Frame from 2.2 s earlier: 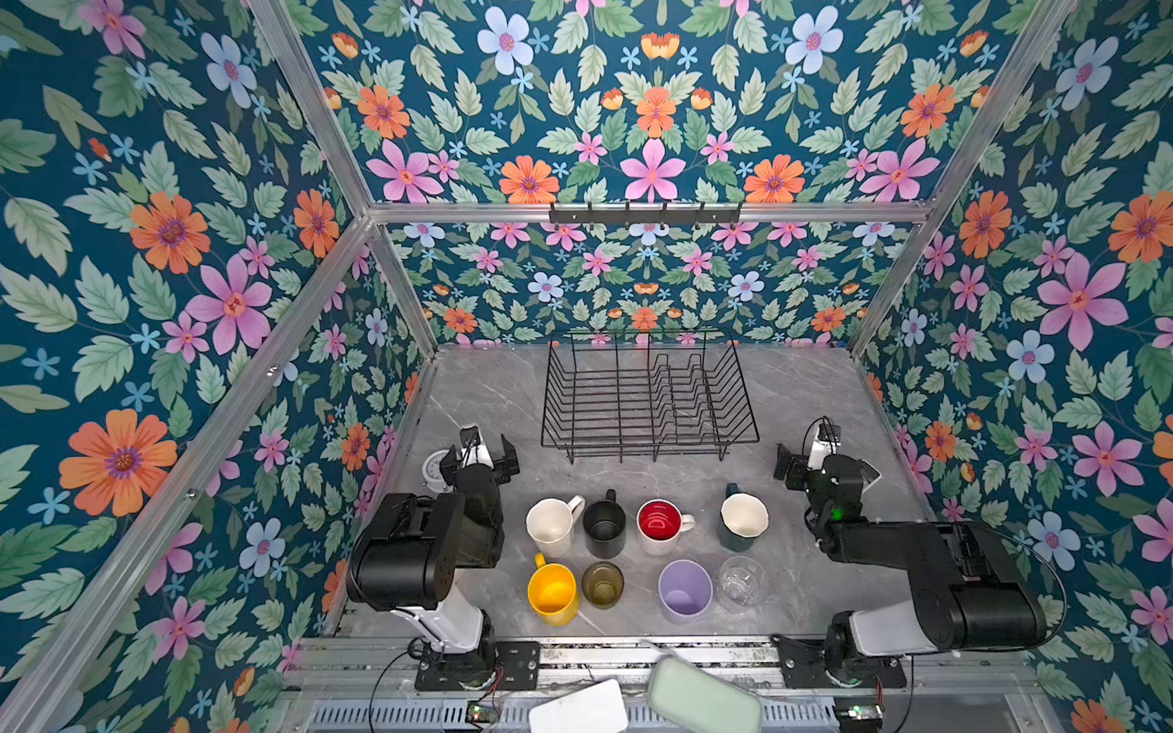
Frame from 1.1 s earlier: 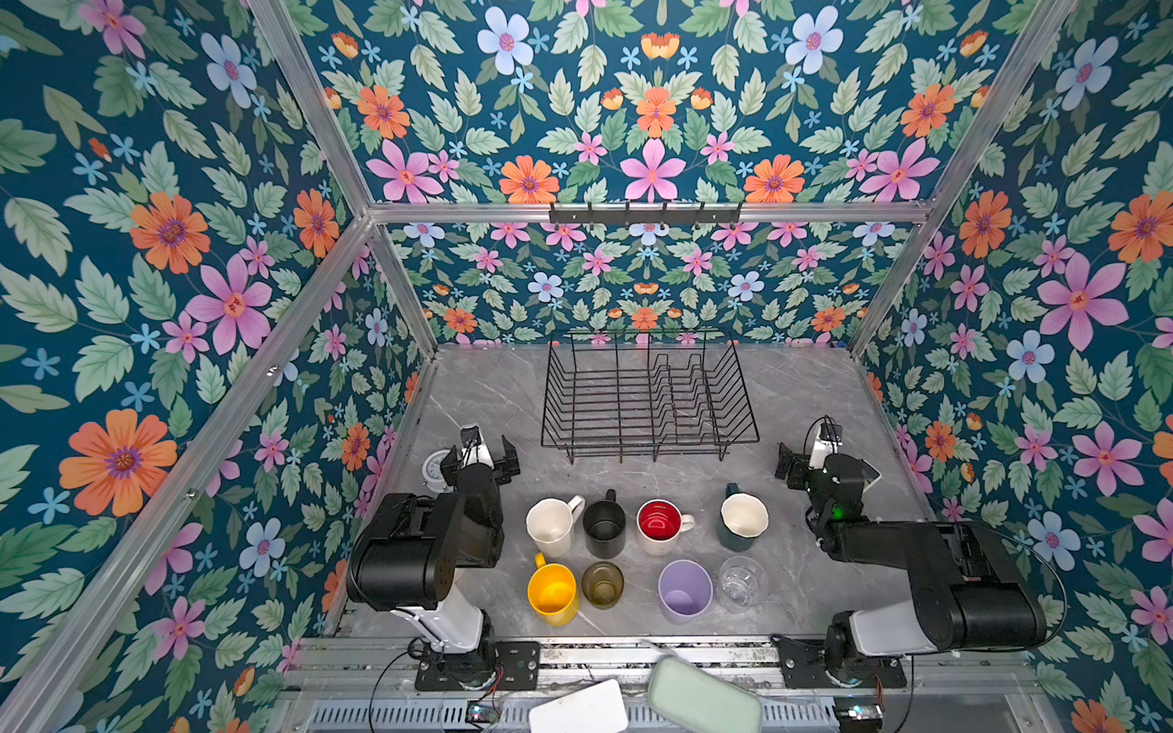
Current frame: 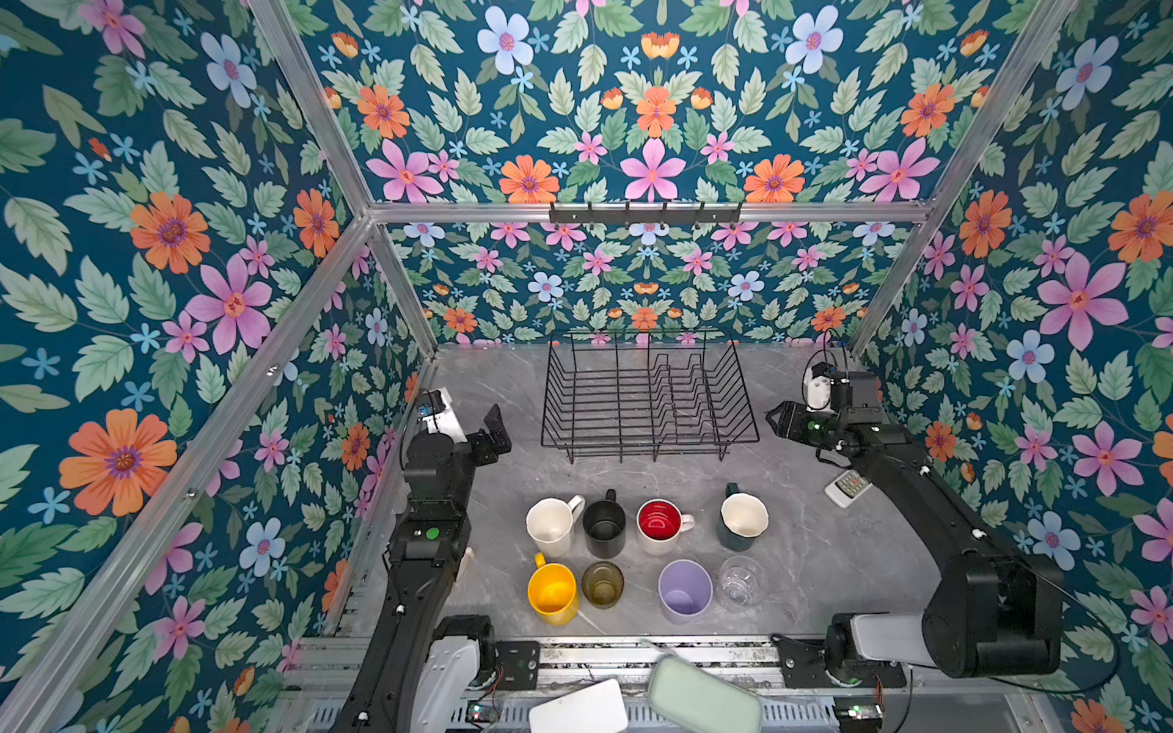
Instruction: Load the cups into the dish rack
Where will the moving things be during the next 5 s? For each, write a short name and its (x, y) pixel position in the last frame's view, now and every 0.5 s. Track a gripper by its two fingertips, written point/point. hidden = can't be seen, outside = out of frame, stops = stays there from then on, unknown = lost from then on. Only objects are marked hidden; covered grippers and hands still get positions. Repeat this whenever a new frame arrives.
robot's left gripper: (445, 420)/(494, 407) (448, 420)/(498, 410) (449, 421)/(499, 411) (453, 421)/(503, 412) (454, 421)/(504, 412) (454, 421)/(504, 412) (457, 423)/(505, 414) (457, 455)/(499, 435) (485, 518)/(515, 499) (499, 531)/(527, 514) (514, 538)/(543, 524)
robot's right gripper: (768, 416)/(791, 423) (746, 426)/(763, 429) (748, 428)/(756, 430) (752, 430)/(755, 430) (754, 433)/(756, 434) (758, 444)/(760, 444) (759, 447)/(762, 448) (753, 439)/(780, 443) (763, 430)/(801, 436) stops

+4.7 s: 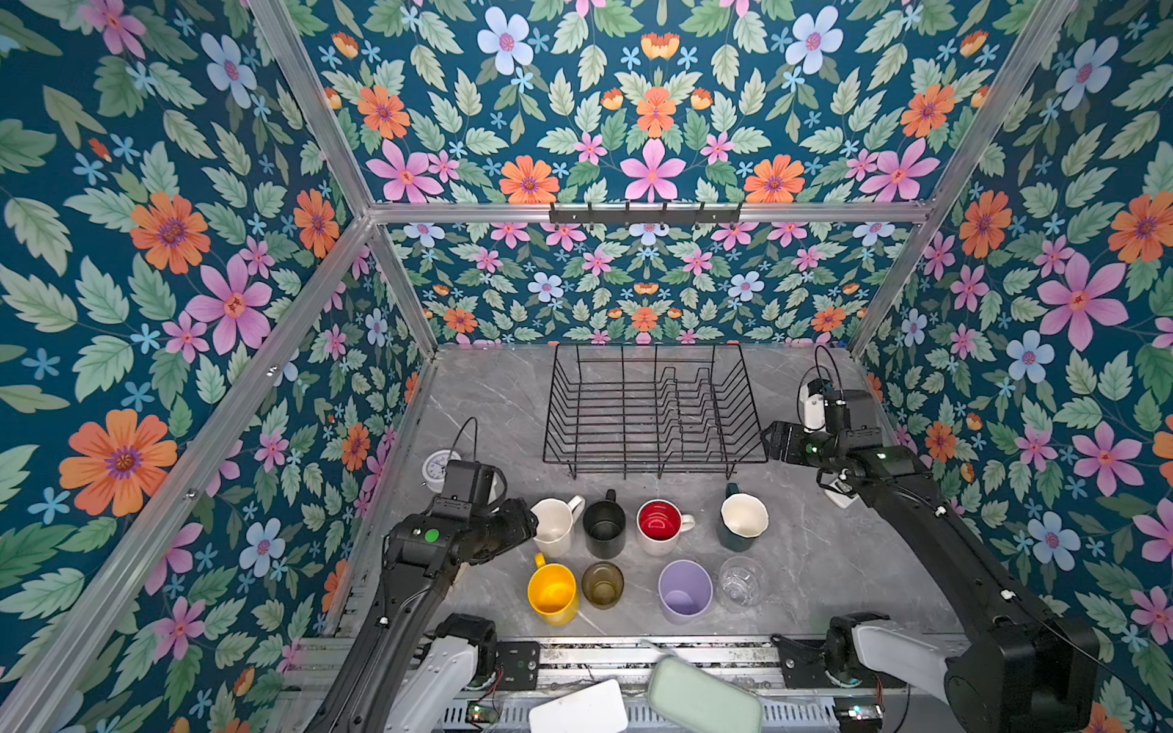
white mug: (552, 524) (552, 524) (552, 524) (551, 522) (547, 509) (542, 497) (549, 482) (598, 458) (639, 439) (643, 443) (648, 448)
robot's left gripper: (509, 536)/(538, 521) (520, 538)/(548, 525) (526, 537)/(550, 525) (531, 539)/(548, 530) (535, 536)/(538, 535) (532, 521)/(534, 520) (520, 487)/(522, 485) (582, 449)/(584, 448) (622, 445)/(622, 444) (631, 451)/(631, 450) (635, 457)/(635, 456)
robot's right gripper: (762, 435)/(800, 442) (762, 439)/(800, 445) (758, 442)/(801, 448) (761, 442)/(805, 448) (762, 443)/(806, 449) (762, 440)/(806, 446) (756, 432)/(797, 437) (736, 436)/(759, 432) (724, 448)/(732, 424) (688, 457)/(694, 421) (656, 467)/(659, 429)

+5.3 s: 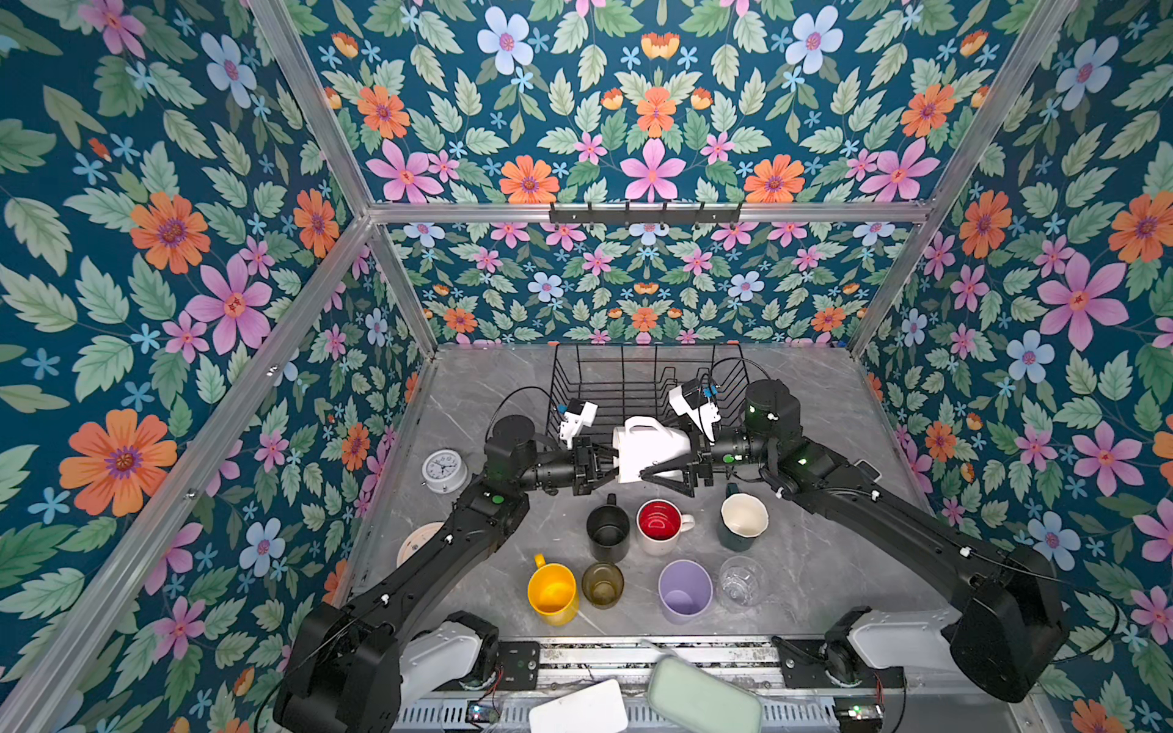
white mug: (651, 451) (649, 451) (653, 454) (653, 456) (651, 456) (649, 455) (649, 453) (649, 451) (672, 429) (715, 395) (725, 378)
robot's left gripper: (635, 460)/(636, 459) (636, 463)/(636, 462) (639, 465)/(639, 464) (639, 465)/(639, 464) (638, 467)/(638, 466) (638, 469)/(638, 467) (639, 468)/(639, 467) (639, 470)/(639, 461) (625, 464)/(625, 450) (577, 412)/(592, 403) (495, 415)/(540, 407)
robot's right gripper: (642, 473)/(644, 434) (636, 472)/(637, 434) (644, 482)/(643, 437) (648, 488)/(646, 442) (645, 485)/(640, 442) (642, 479)/(640, 445) (643, 478)/(641, 444) (642, 475)/(642, 441) (661, 451)/(668, 423) (710, 408)/(737, 395) (718, 391)/(752, 378)

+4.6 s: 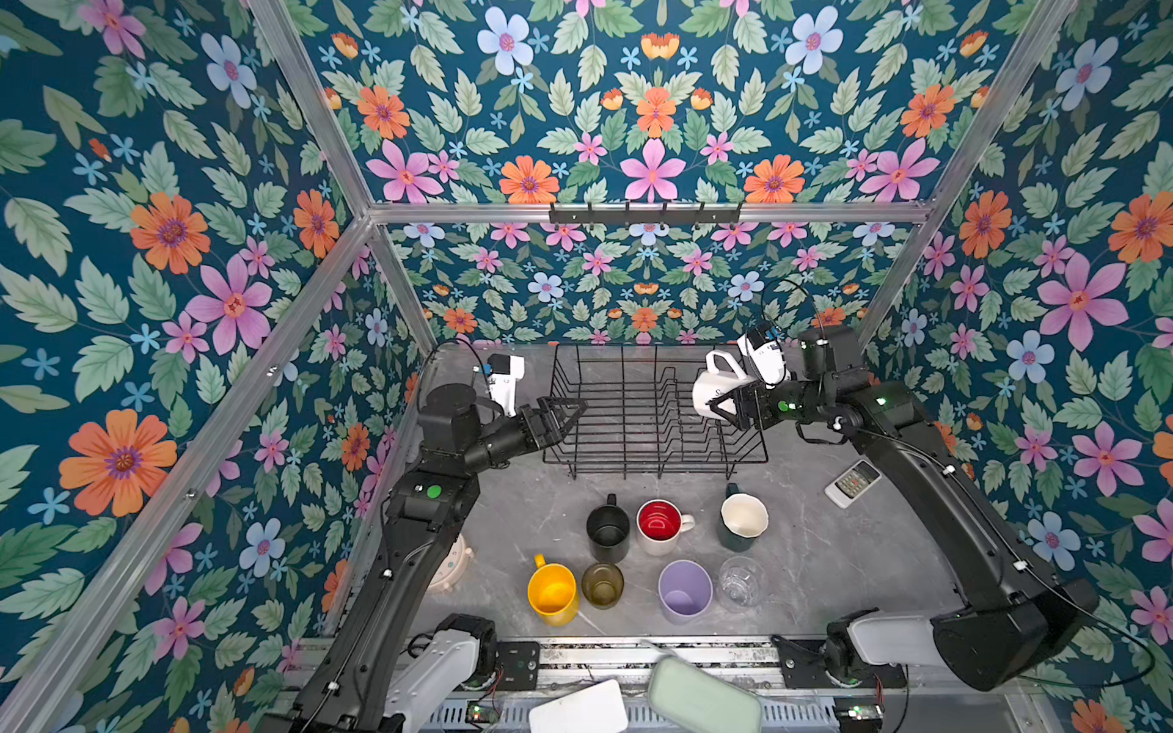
robot's left gripper: (562, 410)/(584, 402) (482, 420)/(529, 411) (455, 436)/(507, 424) (448, 443)/(500, 429) (448, 450)/(500, 434) (450, 452)/(501, 436) (451, 454)/(502, 437) (453, 456)/(503, 439) (453, 456)/(503, 439) (451, 458)/(500, 438) (445, 471)/(493, 447)
robot's right gripper: (714, 403)/(743, 392) (718, 387)/(751, 374) (710, 380)/(741, 365) (708, 375)/(736, 358) (707, 379)/(735, 362) (704, 388)/(730, 371) (703, 391)/(727, 375) (701, 396)/(725, 379) (699, 397)/(723, 381) (695, 400)/(724, 382) (699, 374)/(735, 357)

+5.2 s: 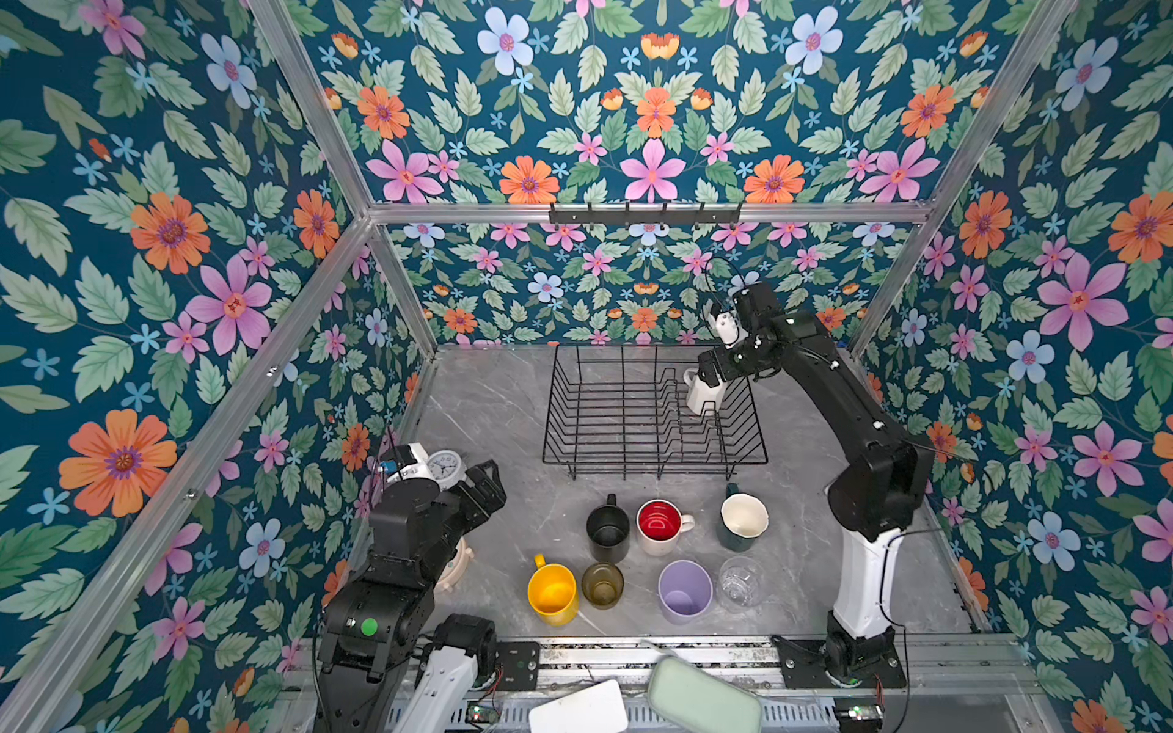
yellow mug: (552, 592) (552, 592) (552, 592) (552, 592) (552, 592) (552, 592) (552, 592) (554, 581) (551, 563) (560, 523) (579, 474)
robot's left gripper: (452, 491)/(496, 464) (493, 540)/(526, 521) (509, 557)/(538, 543) (514, 565)/(543, 556) (518, 580)/(547, 575) (528, 584)/(552, 581) (526, 585)/(546, 582) (533, 583)/(541, 582) (533, 573)/(535, 572) (520, 515)/(523, 515) (552, 469)/(555, 469)
robot's right gripper: (702, 375)/(742, 363) (714, 416)/(757, 405) (723, 428)/(767, 418) (722, 433)/(767, 424) (726, 435)/(770, 426) (731, 439)/(777, 430) (735, 446)/(781, 436) (737, 450)/(783, 440) (736, 449)/(782, 439) (725, 447)/(767, 439) (704, 451)/(733, 446)

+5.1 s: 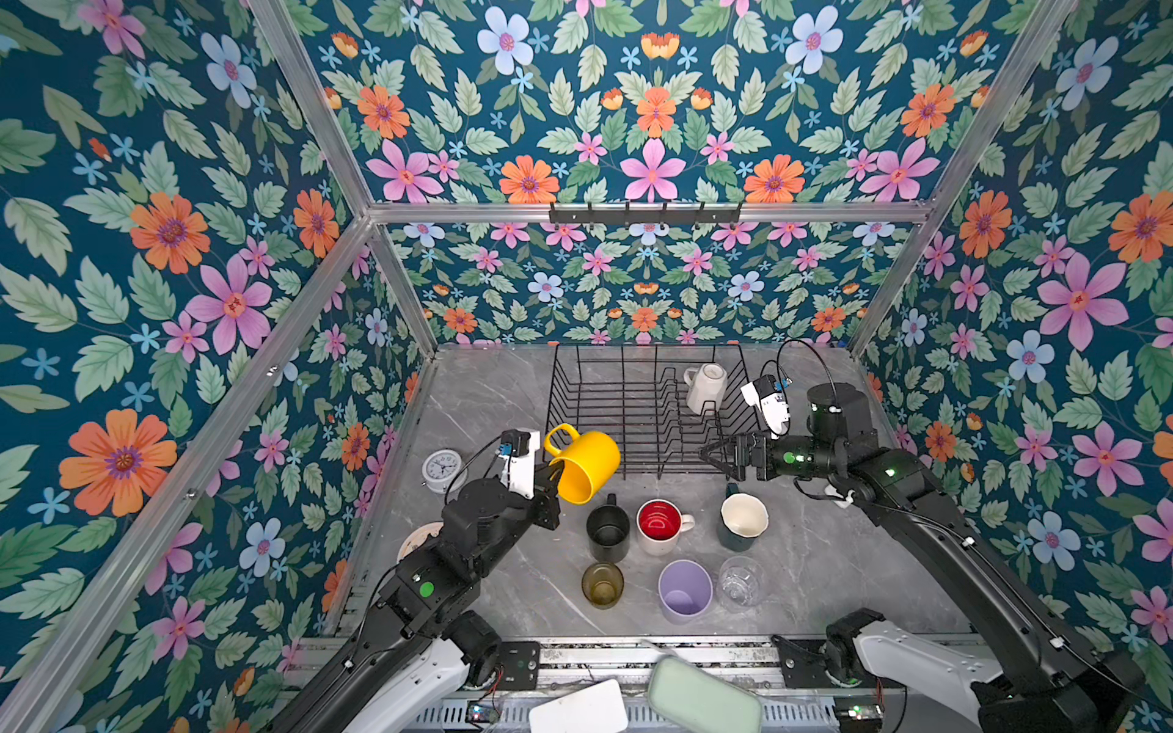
yellow mug: (583, 464) (616, 470) (649, 476) (653, 478) (656, 478) (657, 478) (658, 477) (658, 472) (669, 455) (689, 428) (704, 407)
robot's left gripper: (561, 462)/(563, 463) (610, 460)/(611, 461) (625, 463)/(626, 465) (630, 463)/(632, 466) (634, 463)/(636, 465) (637, 463)/(638, 465) (638, 463)/(639, 465) (629, 453)/(636, 461) (609, 436)/(638, 467) (544, 432)/(591, 445) (482, 458)/(533, 454)
robot's right gripper: (700, 452)/(726, 447) (691, 454)/(700, 449) (691, 462)/(691, 457) (676, 474)/(675, 469) (662, 481)/(660, 475) (651, 484)/(649, 480) (651, 484)/(647, 480) (650, 478)/(648, 475) (663, 460)/(663, 459) (687, 425)/(698, 423) (689, 408)/(716, 404)

